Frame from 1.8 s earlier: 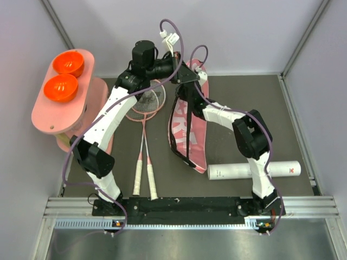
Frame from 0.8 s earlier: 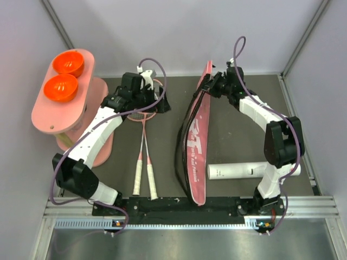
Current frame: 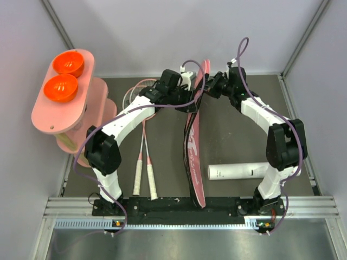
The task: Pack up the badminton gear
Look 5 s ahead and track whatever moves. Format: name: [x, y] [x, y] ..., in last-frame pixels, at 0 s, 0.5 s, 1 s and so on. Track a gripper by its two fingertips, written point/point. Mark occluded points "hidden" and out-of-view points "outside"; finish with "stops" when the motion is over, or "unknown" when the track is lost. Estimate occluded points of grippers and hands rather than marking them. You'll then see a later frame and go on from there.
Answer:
pink racket bag: [195, 133] [195, 134] [195, 135] [196, 135] [196, 134] [188, 134] [196, 135] [196, 132] [195, 130] [202, 132] [206, 133]
robot's left gripper: [193, 109]/[196, 110] [194, 109]/[194, 109] [195, 108]/[195, 108] [197, 108]/[197, 108] [194, 106]/[194, 106] [199, 107]/[199, 107] [199, 105]/[199, 105] [189, 98]/[189, 98] [190, 98]/[190, 98] [182, 99]/[194, 99] [157, 114]/[169, 114]
robot's right gripper: [199, 87]/[199, 88] [198, 88]/[200, 90] [201, 100]/[206, 103] [198, 104]/[199, 105] [206, 106]/[206, 106] [204, 110]/[205, 111] [203, 108]/[204, 108] [214, 113]/[214, 114] [220, 115]/[220, 115] [220, 113]/[221, 113] [223, 111]/[223, 111]

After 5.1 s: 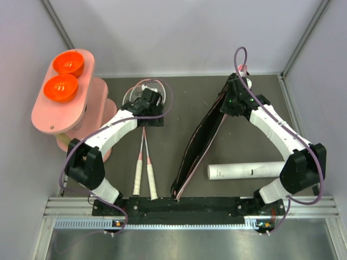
pink racket bag: [207, 133] [206, 134] [206, 134] [207, 129] [208, 124] [216, 113] [217, 111] [216, 112] [214, 121] [208, 124] [205, 125]
pink badminton racket: [145, 133] [145, 133] [145, 133] [155, 120] [165, 107] [172, 113] [178, 118] [185, 125] [193, 127] [201, 119] [202, 122]
robot's left gripper: [148, 125]/[161, 124] [135, 149]/[144, 148] [137, 150]/[142, 150] [138, 147]/[138, 147] [152, 136]/[152, 136] [152, 137]/[152, 137] [158, 140]/[158, 140] [166, 144]/[166, 144] [183, 139]/[183, 139] [194, 128]/[194, 128] [193, 126]/[201, 133]
robot's right gripper: [223, 110]/[223, 110] [220, 110]/[221, 110] [220, 111]/[220, 111] [220, 111]/[220, 111] [220, 100]/[220, 100] [230, 90]/[231, 90] [234, 89]/[234, 90] [232, 90]/[233, 91] [222, 101]/[222, 102] [213, 103]/[214, 103] [212, 101]/[212, 101]

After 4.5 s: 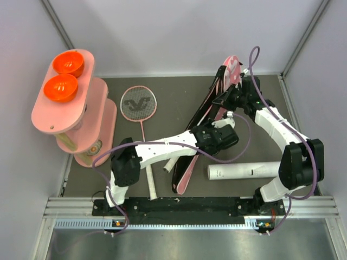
pink racket bag: [207, 124] [205, 126] [203, 127] [204, 129] [206, 131] [206, 131] [207, 130] [211, 123] [216, 115] [219, 109] [219, 109]
pink badminton racket: [202, 119] [202, 122] [203, 125] [204, 128] [205, 130] [205, 130] [206, 129] [211, 123] [216, 115] [219, 109] [219, 109]
pink badminton racket: [143, 138] [143, 138] [143, 138] [143, 138] [143, 138] [143, 137] [148, 133] [164, 113] [171, 121] [176, 128] [173, 128]
robot's left gripper: [195, 127]/[195, 127] [192, 126]/[203, 134] [180, 135]/[194, 142] [154, 138]/[169, 138] [142, 151]/[154, 147] [142, 145]/[150, 142] [147, 140]/[147, 140] [161, 128]/[161, 128] [161, 138]/[161, 138] [164, 145]/[164, 145] [162, 143]/[162, 143]
robot's right gripper: [213, 102]/[214, 102] [211, 102]/[212, 102] [210, 103]/[210, 103] [216, 107]/[216, 107] [219, 107]/[219, 107] [219, 107]/[219, 107] [219, 107]/[220, 108] [224, 101]/[224, 102] [227, 95]/[227, 95] [230, 91]/[231, 91] [231, 91]/[231, 92]

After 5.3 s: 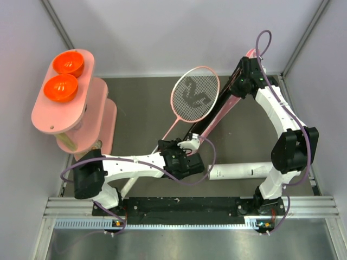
pink racket bag: [219, 109] [217, 111] [214, 120] [208, 122] [205, 123] [203, 125] [201, 127] [201, 127] [201, 127] stops
pink badminton racket: [219, 109] [217, 111] [214, 119] [208, 120] [205, 122] [203, 124] [201, 126] [201, 127] stops
pink badminton racket: [172, 128] [176, 134] [186, 140] [196, 129] [201, 120] [201, 123] [201, 127] [201, 128] stops
robot's left gripper: [160, 141]/[160, 141] [167, 144]/[167, 144] [186, 148]/[186, 148] [195, 131]/[195, 131] [203, 118]/[203, 118] [197, 113]/[210, 120] [178, 133]/[192, 140] [179, 152]/[191, 158] [179, 152]/[192, 158] [193, 147]/[205, 153] [198, 142]/[205, 145]
robot's right gripper: [230, 92]/[230, 92] [229, 92]/[229, 92] [224, 102]/[224, 103] [217, 100]/[217, 101] [212, 102]/[212, 102] [212, 102]/[212, 103] [211, 103]/[211, 103] stops

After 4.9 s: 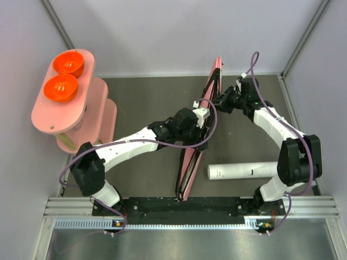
robot's left gripper: [198, 141]/[207, 146] [200, 143]/[200, 143] [200, 143]/[200, 143] [201, 144]/[201, 144] [195, 119]/[199, 120] [207, 93]/[211, 92] [205, 85]/[209, 82] [210, 82]/[212, 78] [211, 79]/[212, 78] [213, 77]/[213, 77] [209, 91]/[209, 91]
robot's right gripper: [209, 104]/[209, 104] [209, 103]/[217, 110] [210, 95]/[219, 100] [211, 96]/[214, 97] [211, 97]/[212, 97] stops

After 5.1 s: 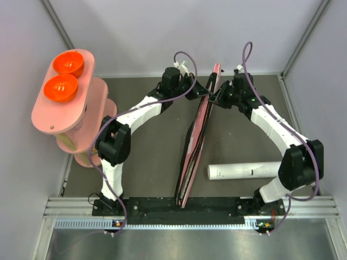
pink racket bag: [197, 135] [198, 137] [198, 138] [198, 139] [201, 139] [208, 130] [214, 121] [217, 116] [215, 114] [217, 115] [222, 115]
robot's left gripper: [210, 92]/[210, 92] [211, 94]/[211, 94] [212, 96]/[212, 96] [212, 105]/[212, 105] [202, 132]/[202, 132] [199, 154]/[199, 154] [187, 169]/[187, 169] [176, 176]/[176, 176] [172, 174]/[172, 174] [164, 165]/[164, 165] [161, 150]/[161, 150]
robot's right gripper: [210, 99]/[212, 100] [218, 85]/[228, 91] [215, 90]/[219, 93] [216, 91]/[216, 92] [218, 91]/[218, 91] [235, 91]/[235, 91] [246, 88]/[246, 88] [246, 84]/[246, 84] [246, 85]/[246, 85] [253, 95]/[253, 95] [260, 112]/[260, 112]

